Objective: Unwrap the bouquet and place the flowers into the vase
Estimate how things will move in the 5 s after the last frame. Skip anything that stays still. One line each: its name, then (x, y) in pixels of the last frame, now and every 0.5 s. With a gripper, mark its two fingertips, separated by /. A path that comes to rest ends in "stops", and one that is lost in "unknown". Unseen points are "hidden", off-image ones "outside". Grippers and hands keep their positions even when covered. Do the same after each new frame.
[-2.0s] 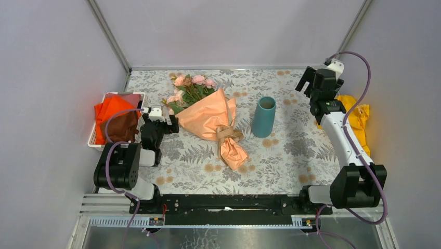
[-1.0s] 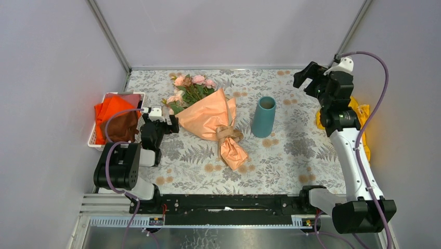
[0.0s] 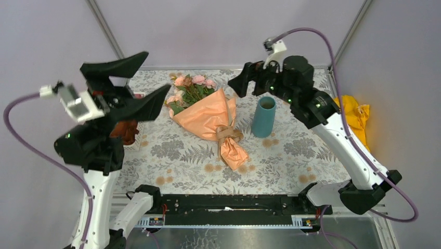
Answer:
robot's left gripper: (146, 53)/(166, 80) (164, 57)/(178, 61) (189, 116)/(204, 112) (187, 127)/(202, 123) (188, 129)/(203, 125) (190, 132)/(205, 128) (191, 133)/(206, 129) (187, 137)/(202, 133) (203, 148)/(214, 147) (218, 146)/(225, 146) (214, 144)/(222, 144)
robot's right gripper: (229, 82)/(247, 76) (211, 128)/(227, 120) (217, 140)/(232, 134) (215, 132)/(228, 127) (220, 136)/(230, 132) (225, 138)/(230, 136) (223, 128)/(225, 127) (207, 113)/(210, 112) (222, 111)/(234, 108) (237, 116)/(249, 113) (241, 121)/(252, 119)

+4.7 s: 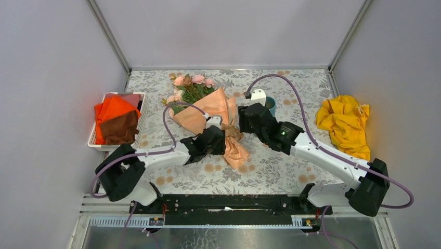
tan ribbon: (228, 134) (228, 134) (229, 133) (229, 133) (229, 133) (231, 133) (232, 132) (234, 132) (231, 133) (222, 140) (218, 139)
robot's left gripper: (217, 145)/(224, 146) (214, 147)/(222, 147) (214, 152)/(219, 152) (213, 151)/(218, 151) (214, 151)/(219, 151) (217, 151)/(222, 151) (220, 148)/(225, 148) (225, 146)/(225, 146) (219, 142)/(219, 142) (211, 137)/(211, 137) (215, 123)/(215, 123)
robot's right gripper: (240, 120)/(252, 117) (241, 123)/(253, 120) (243, 127)/(255, 125) (244, 128)/(256, 126) (244, 129)/(255, 127) (244, 129)/(255, 127) (243, 130)/(255, 128) (243, 131)/(254, 130) (239, 137)/(249, 135) (235, 150)/(245, 147) (227, 155)/(236, 153)

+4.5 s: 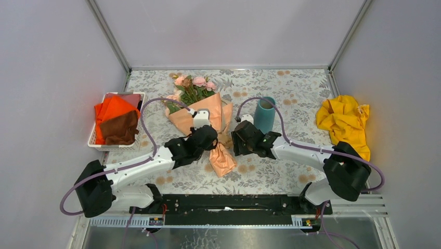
tan ribbon: (222, 140) (218, 139) (213, 137) (209, 136) (209, 138) (209, 140) (212, 140) (215, 139) (213, 135) (210, 133) (210, 137)
robot's left gripper: (211, 137)/(211, 137) (215, 122)/(215, 122) (203, 93)/(203, 93) (171, 104)/(171, 104) (167, 123)/(177, 119) (168, 127)/(178, 123) (173, 132)/(184, 128) (187, 136)/(198, 133) (197, 141)/(208, 139) (201, 145)/(211, 144) (194, 140)/(206, 138)
robot's right gripper: (234, 150)/(244, 148) (227, 156)/(235, 153) (227, 159)/(235, 158) (228, 158)/(236, 156) (221, 146)/(229, 143) (217, 148)/(223, 145) (218, 140)/(218, 140) (229, 118)/(229, 118) (242, 97)/(242, 97) (245, 86)/(254, 84) (236, 113)/(245, 110)

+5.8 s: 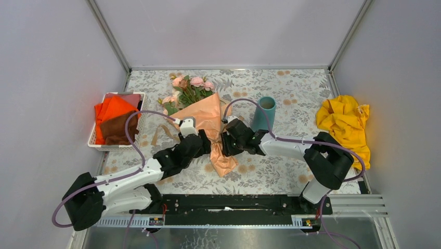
robot's left gripper: (199, 142)/(209, 141) (211, 142)/(215, 142) (218, 141)/(221, 141) (217, 135)/(219, 136) (217, 136)/(219, 136) (214, 142)/(216, 142) (215, 139)/(218, 139) (216, 141)/(219, 141) (220, 141)/(221, 141) (220, 139)/(220, 139) (212, 141)/(212, 141)

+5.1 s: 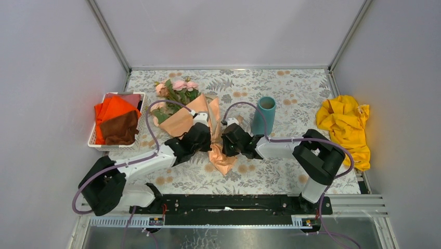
robot's left gripper: (210, 140)/(210, 140) (201, 136)/(201, 136) (188, 129)/(188, 129) (172, 111)/(172, 111) (192, 131)/(192, 131) (200, 136)/(200, 136) (202, 140)/(202, 140) (204, 143)/(204, 143) (206, 139)/(206, 139) (206, 139)/(206, 139) (212, 128)/(212, 128)
robot's right gripper: (225, 151)/(225, 151) (223, 150)/(223, 150) (220, 149)/(220, 149) (219, 149)/(220, 149) (226, 150)/(232, 148) (218, 144)/(225, 141) (213, 140)/(219, 138) (214, 136)/(214, 135) (219, 135)/(219, 135) (232, 145)/(233, 145) (230, 149)/(238, 147)

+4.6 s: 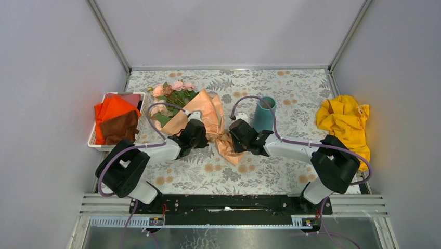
robot's left gripper: (207, 139)/(207, 139) (214, 130)/(214, 130) (216, 135)/(216, 135) (215, 133)/(218, 133) (219, 132)/(219, 132) (214, 131)/(214, 131) (208, 135)/(208, 135) (207, 140)/(207, 140) stops
robot's right gripper: (234, 146)/(235, 146) (229, 150)/(236, 148) (228, 152)/(236, 150) (225, 153)/(234, 150) (224, 152)/(233, 150) (222, 150)/(230, 148) (221, 149)/(230, 148) (223, 149)/(232, 148) (224, 147)/(233, 145) (217, 143)/(228, 139) (218, 145)/(219, 145)

